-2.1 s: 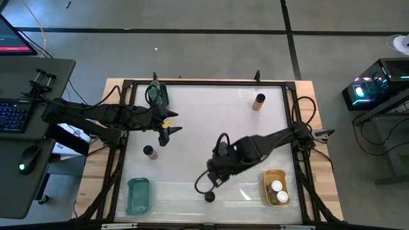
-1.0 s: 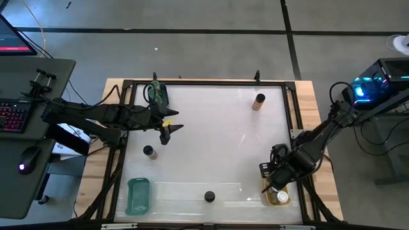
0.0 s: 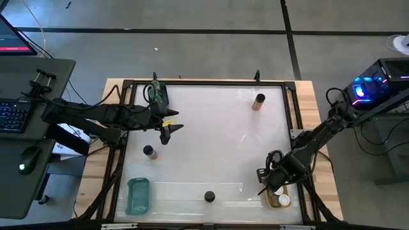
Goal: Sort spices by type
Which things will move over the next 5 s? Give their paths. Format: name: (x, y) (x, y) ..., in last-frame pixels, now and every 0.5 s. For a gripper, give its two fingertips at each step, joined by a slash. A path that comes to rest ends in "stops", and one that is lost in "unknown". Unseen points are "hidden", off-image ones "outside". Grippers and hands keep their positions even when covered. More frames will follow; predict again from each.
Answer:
black-capped red spice jar: (150, 153) (150, 153) (150, 153) (150, 153) (150, 153) (150, 153) hidden hidden hidden hidden (180, 140)
robot's left gripper: (179, 114)/(183, 125) (179, 114)/(183, 125) (179, 114)/(184, 125) (180, 116)/(184, 127) (175, 129)/(175, 142) (154, 137)/(161, 144) (141, 145)/(152, 150) (141, 148)/(151, 154) (146, 147)/(155, 153) (143, 148)/(152, 154) (154, 151)/(159, 154)
robot's right gripper: (270, 178)/(279, 177) (270, 180)/(280, 178) (270, 182)/(282, 179) (262, 173)/(274, 171) (223, 142)/(231, 140) (215, 130)/(222, 122) (216, 128)/(222, 119) stops

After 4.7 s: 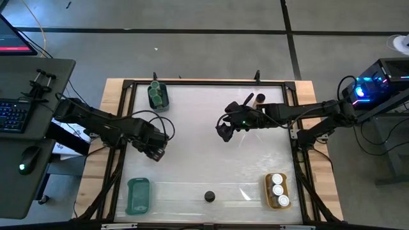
black-capped red spice jar: hidden (180, 140) (194, 134) (192, 143) (180, 156) (154, 182) (134, 205) stops
robot's left gripper: (145, 150)/(152, 155) (170, 140)/(175, 142) (184, 130)/(185, 131) (180, 149)/(175, 157) (180, 136)/(179, 145) (143, 183)/(142, 190) (127, 199)/(127, 207) (131, 198)/(130, 207) (130, 197)/(128, 210) (126, 194)/(125, 207) (152, 159)/(154, 171)
robot's right gripper: (216, 127)/(222, 120) (221, 120)/(227, 113) (234, 105)/(240, 99) (236, 108)/(243, 102) (236, 108)/(242, 102) (237, 108)/(244, 101) (238, 108)/(245, 101) (239, 109)/(246, 102) (239, 109)/(246, 102) (239, 109)/(246, 101) (241, 105)/(250, 100)

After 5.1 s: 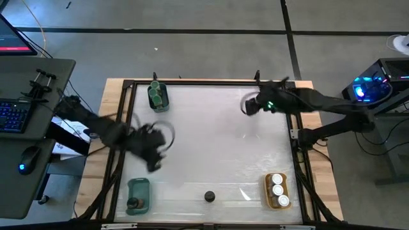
black-capped tan spice jar: hidden (259, 102) (259, 102) (259, 102) (252, 104) (221, 120) (203, 129) hidden hidden hidden (183, 152)
robot's left gripper: (161, 147)/(164, 158) (189, 118)/(194, 127) (189, 122)/(195, 132) (190, 123)/(196, 133) (188, 126)/(193, 136) (173, 117)/(179, 127) (169, 114)/(173, 124) (163, 110)/(167, 119) stops
robot's right gripper: (245, 101)/(255, 97) (257, 93)/(268, 90) (255, 98)/(265, 94) (256, 106)/(266, 102) (248, 104)/(255, 101) (223, 117)/(230, 113) (186, 134)/(190, 127) (186, 151)/(188, 142) (183, 153)/(185, 144) (184, 156)/(185, 144) (187, 156)/(187, 140)

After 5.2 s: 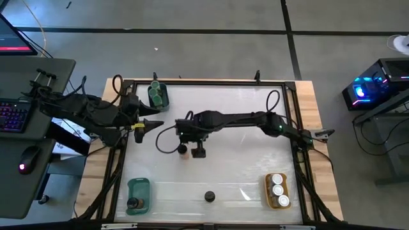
black-capped tan spice jar: (183, 152) (183, 152) (183, 152) (183, 152) (183, 152) hidden (158, 137) (158, 137) hidden hidden hidden
robot's left gripper: (161, 112)/(164, 122) (166, 129)/(169, 141) (183, 141)/(182, 152) (185, 142)/(183, 152) (185, 144)/(182, 155) (185, 146)/(184, 154) (165, 133)/(169, 139) (157, 131)/(160, 137) (141, 147)/(147, 151) (127, 174)/(135, 177) (131, 185)/(139, 187)
robot's right gripper: (194, 151)/(193, 135) (214, 133)/(214, 117) (241, 119)/(252, 109) (245, 125)/(256, 117) (242, 125)/(253, 116) (242, 125)/(253, 116) (238, 120)/(249, 112) (237, 118)/(248, 109) stops

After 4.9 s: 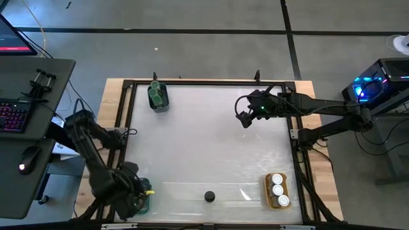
robot's left gripper: (129, 184)/(137, 186) (133, 189)/(142, 192) (133, 189)/(143, 192) (132, 191)/(142, 194) (131, 190)/(143, 194) (130, 188)/(142, 194) (153, 147)/(162, 155) (177, 130)/(183, 141) (206, 159)/(203, 173) (208, 180)/(200, 193) (214, 189)/(204, 199)
robot's right gripper: (236, 116)/(247, 107) (235, 116)/(247, 108) (235, 116)/(247, 108) (235, 116)/(247, 108) (235, 116)/(247, 108) (235, 116)/(246, 107) (235, 116)/(246, 107) (235, 116)/(246, 107) (235, 122)/(244, 112) (236, 151)/(242, 141) (233, 148)/(241, 138)

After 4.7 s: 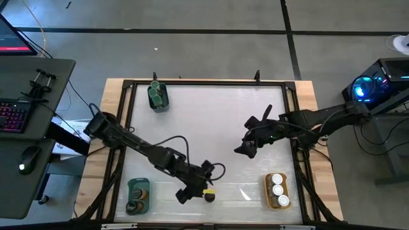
black-capped purple-label spice jar: (210, 197) (210, 197) (210, 197) (210, 197) hidden hidden hidden hidden (190, 187) hidden hidden
robot's left gripper: (211, 184)/(202, 195) (213, 192)/(202, 201) (214, 185)/(206, 196) (214, 185)/(211, 198) (213, 185)/(212, 199) (214, 186)/(212, 200) (214, 187)/(213, 201) (209, 177)/(208, 185) (171, 192)/(161, 201) (148, 218)/(136, 228) (153, 163)/(156, 170)

